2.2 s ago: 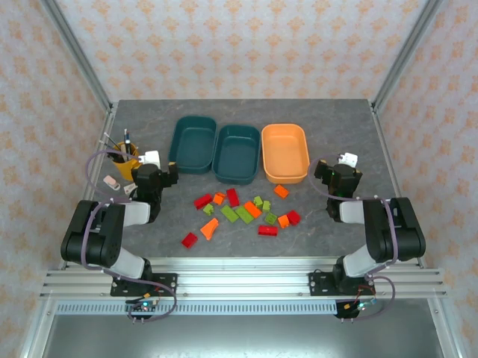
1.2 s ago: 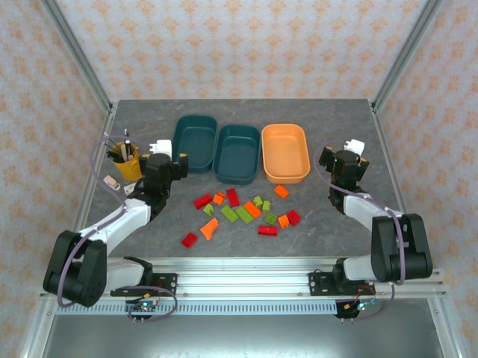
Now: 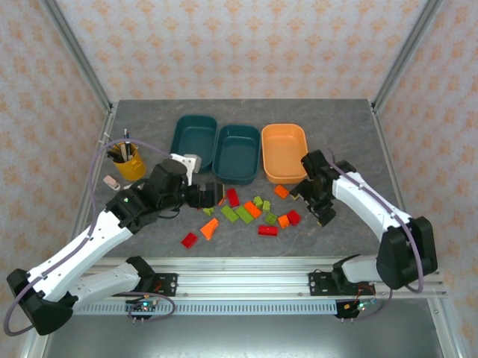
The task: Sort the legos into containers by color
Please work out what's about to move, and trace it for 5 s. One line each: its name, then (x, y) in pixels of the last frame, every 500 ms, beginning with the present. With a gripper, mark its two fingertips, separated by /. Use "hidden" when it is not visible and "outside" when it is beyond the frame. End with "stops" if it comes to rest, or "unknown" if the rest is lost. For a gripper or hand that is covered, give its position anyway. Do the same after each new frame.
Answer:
short red brick: (294, 217) (294, 217) (297, 206) (290, 174) (283, 159) (282, 161) (282, 161) (282, 161) (282, 161) hidden hidden
orange sloped brick: (210, 228) (210, 228) (210, 228) (210, 228) (210, 228) (210, 228) (210, 228) (210, 228) (210, 229) (206, 203) (198, 158)
robot's left gripper: (194, 185)/(220, 188) (206, 193)/(232, 200) (209, 193)/(234, 200) (207, 166)/(233, 165) (212, 155)/(238, 150) (197, 171)/(223, 165) (195, 210)/(219, 214) (198, 223)/(217, 231) (208, 226)/(216, 230) (213, 212)/(219, 215) (195, 154)/(201, 154)
robot's right gripper: (298, 200)/(318, 220) (287, 210)/(302, 225) (293, 214)/(300, 221) (287, 158)/(297, 164) (278, 158)/(289, 164) (272, 144)/(289, 153) (259, 185)/(276, 190) (263, 201)/(279, 206) (264, 201)/(279, 206) (266, 190)/(282, 196) (252, 150)/(269, 159)

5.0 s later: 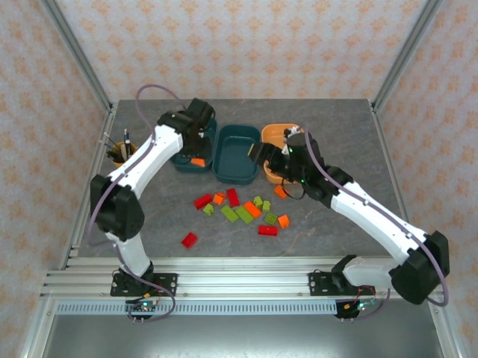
small green brick: (266, 206) (266, 206) (266, 206) (266, 206) (266, 206) (266, 206) (265, 206) (264, 207) hidden hidden (237, 162)
robot's left gripper: (195, 154)/(202, 155) (191, 152)/(197, 152) (187, 147)/(202, 147) (179, 151)/(197, 146) (191, 196)/(210, 193) (192, 198)/(211, 195) (192, 198)/(211, 195) (193, 198)/(211, 195) (197, 197)/(215, 193) (195, 166)/(213, 158) (191, 157)/(208, 148)
robot's right gripper: (253, 151)/(269, 159) (242, 135)/(259, 147) (243, 142)/(261, 153) (254, 151)/(272, 158) (267, 199)/(279, 200) (264, 209)/(276, 208) (261, 207)/(274, 207) (260, 204)/(269, 204) (265, 201)/(271, 201) (241, 156)/(246, 156) (235, 160)/(242, 161)

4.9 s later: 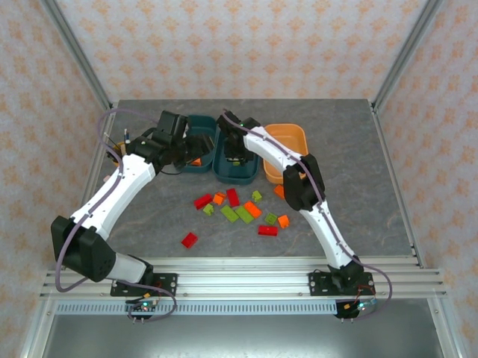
small orange brick: (219, 198) (219, 198) (219, 198) (218, 199) (217, 200) hidden hidden (205, 152) (208, 156) stops
robot's left gripper: (192, 156)/(208, 146) (193, 174)/(210, 171) (211, 189)/(222, 194) (213, 193)/(224, 198) (215, 196)/(224, 201) (212, 190)/(220, 193) (192, 148)/(200, 147) (201, 153)/(208, 151) (197, 150)/(211, 147) (188, 164)/(207, 159) (186, 211)/(204, 207)
robot's right gripper: (234, 159)/(239, 160) (233, 154)/(245, 155) (264, 191)/(277, 193) (267, 189)/(281, 192) (265, 187)/(282, 191) (265, 182)/(281, 185) (247, 153)/(265, 159) (235, 140)/(253, 149) (240, 149)/(258, 156) (250, 200)/(269, 198) (256, 226)/(275, 218)

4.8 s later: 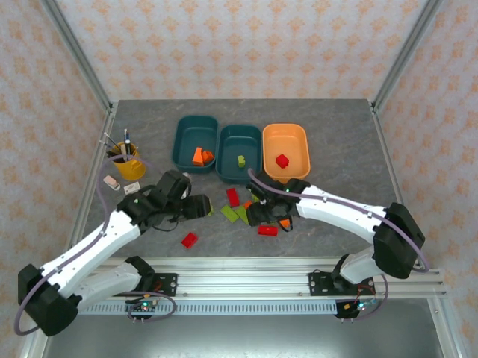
long red brick: (267, 230) (267, 230) (268, 232) (271, 218) (275, 193) (279, 168) (277, 167) stops
robot's left gripper: (188, 209)/(207, 205) (184, 210)/(202, 206) (183, 209)/(202, 205) (184, 210)/(202, 205) (184, 207)/(203, 203) (204, 170)/(222, 164) (215, 162)/(234, 156) (218, 165)/(236, 159) (240, 197)/(257, 196) (245, 198)/(263, 208) (245, 201)/(261, 215)
robot's right gripper: (254, 218)/(272, 214) (258, 231)/(273, 222) (258, 234)/(271, 225) (260, 237)/(271, 229) (262, 231)/(267, 228) (274, 157)/(280, 157) (275, 166)/(281, 166) (271, 163)/(282, 163) (287, 175)/(299, 178) (291, 188)/(308, 194) (302, 190)/(321, 203)

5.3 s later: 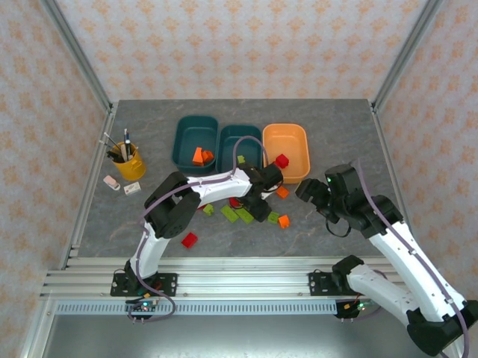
robot's left gripper: (246, 204)/(259, 216) (246, 199)/(259, 208) (201, 142)/(217, 142) (192, 138)/(206, 137) (192, 141)/(210, 138) (180, 121)/(202, 115) (141, 193)/(163, 181) (115, 224)/(137, 209) (113, 225)/(135, 210) (126, 223)/(147, 209) (163, 196)/(182, 185)
robot's right gripper: (301, 191)/(320, 204) (301, 190)/(319, 203) (274, 166)/(291, 176) (256, 149)/(272, 159) (254, 150)/(270, 160) (239, 178)/(256, 179) (192, 227)/(210, 216) (184, 247)/(201, 231) (186, 245)/(198, 234) (191, 239)/(200, 231) (236, 167)/(248, 165)

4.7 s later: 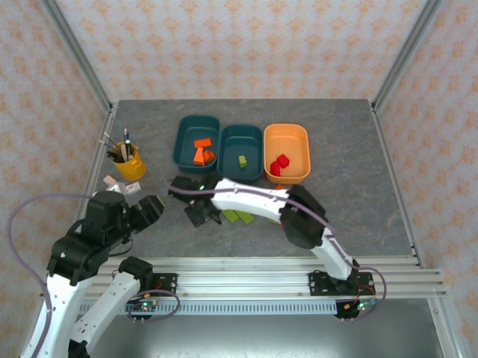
small green brick: hidden (208, 210) (208, 210) (208, 210) (208, 210) hidden hidden hidden (228, 166) stops
robot's left gripper: (139, 215)/(159, 202) (185, 186)/(205, 178) (221, 170)/(241, 165) (213, 182)/(234, 177) (195, 207)/(214, 207) (199, 210)/(213, 213) (205, 210)/(212, 212) (215, 179)/(222, 180) (225, 163)/(231, 164) (224, 162)/(239, 163) (205, 138)/(226, 134)
robot's right gripper: (199, 219)/(209, 212) (268, 155)/(279, 155) (287, 169)/(297, 169) (282, 162)/(299, 163) (261, 182)/(278, 184) (256, 192)/(273, 196) (257, 192)/(273, 196) (263, 178)/(280, 183) (271, 160)/(288, 170) (270, 161)/(286, 172) (258, 173)/(277, 176)

